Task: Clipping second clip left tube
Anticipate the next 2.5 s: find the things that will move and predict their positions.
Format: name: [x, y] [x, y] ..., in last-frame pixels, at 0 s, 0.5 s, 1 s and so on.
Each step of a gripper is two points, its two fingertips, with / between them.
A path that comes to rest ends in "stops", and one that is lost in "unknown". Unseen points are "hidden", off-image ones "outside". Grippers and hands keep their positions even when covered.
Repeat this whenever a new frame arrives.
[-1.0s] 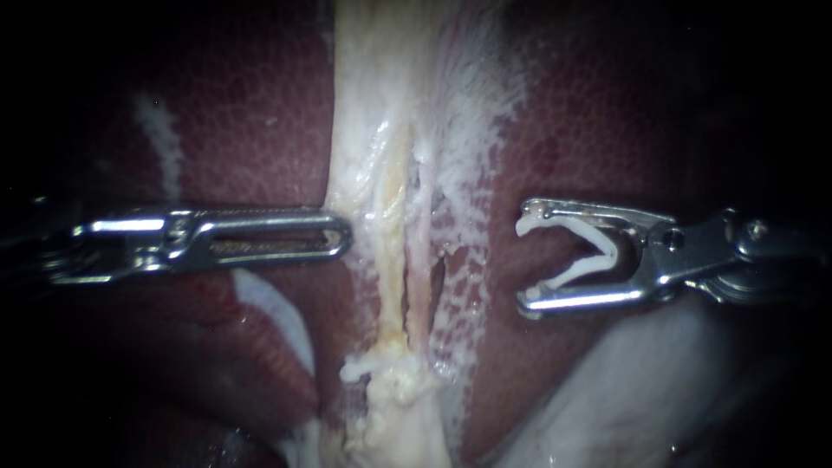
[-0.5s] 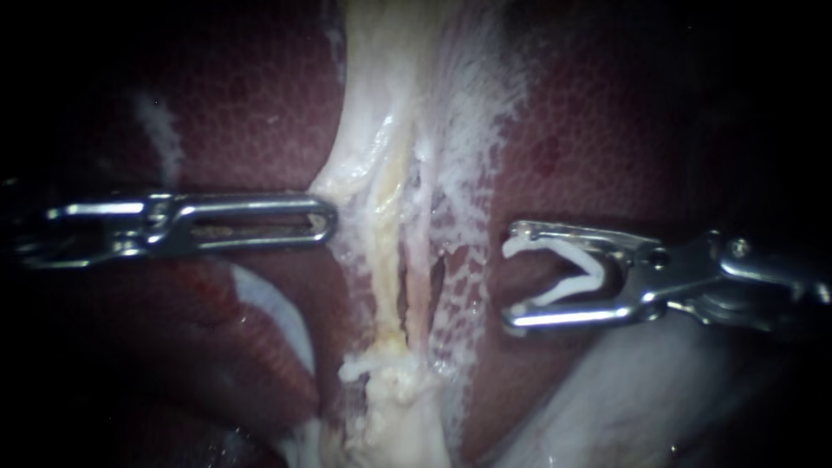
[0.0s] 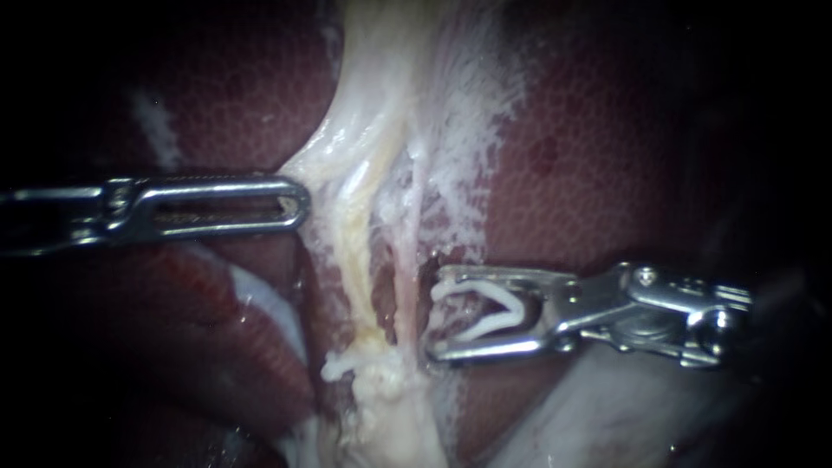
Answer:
white surgical clip: [480, 313] [442, 328] [405, 343] [368, 358] [350, 359] [349, 344]
right gripper: [437, 276]/[428, 354] [402, 295]/[392, 367] [367, 315]/[356, 380] [331, 334]/[320, 394] [315, 340]/[304, 395] [313, 339]/[305, 366]

